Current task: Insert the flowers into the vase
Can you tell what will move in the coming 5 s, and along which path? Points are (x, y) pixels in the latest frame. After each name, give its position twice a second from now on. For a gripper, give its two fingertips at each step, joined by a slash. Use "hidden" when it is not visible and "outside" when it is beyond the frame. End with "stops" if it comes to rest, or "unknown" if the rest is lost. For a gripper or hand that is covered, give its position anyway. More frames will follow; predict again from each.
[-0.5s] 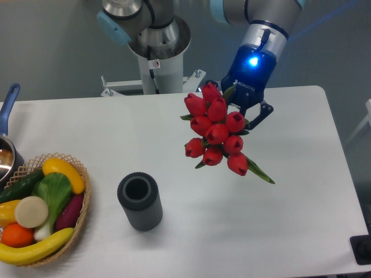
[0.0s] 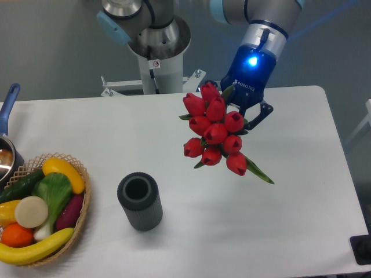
red tulip bouquet: (217, 131) (195, 123) (173, 115) (144, 104) (122, 109) (110, 120) (110, 135) (122, 153) (130, 166) (133, 174) (134, 181)
gripper: (228, 145)/(210, 137) (226, 147)/(209, 139) (194, 148)/(178, 137) (156, 133)/(143, 119) (128, 137)/(117, 122) (118, 148)/(108, 133) (115, 159)/(106, 143) (127, 171)/(118, 155) (136, 182)/(126, 167) (138, 187)/(129, 172) (140, 194)/(131, 180)

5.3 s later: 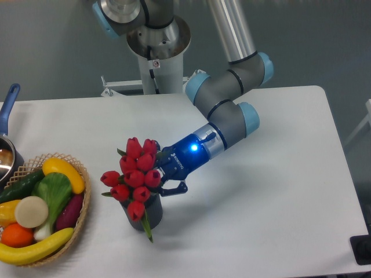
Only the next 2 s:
red tulip bouquet: (134, 185) (131, 189) stops
gripper: (141, 195)/(131, 181) (147, 202)/(131, 178) (158, 200)/(137, 169) (183, 189)/(157, 163) (217, 175)/(187, 153)

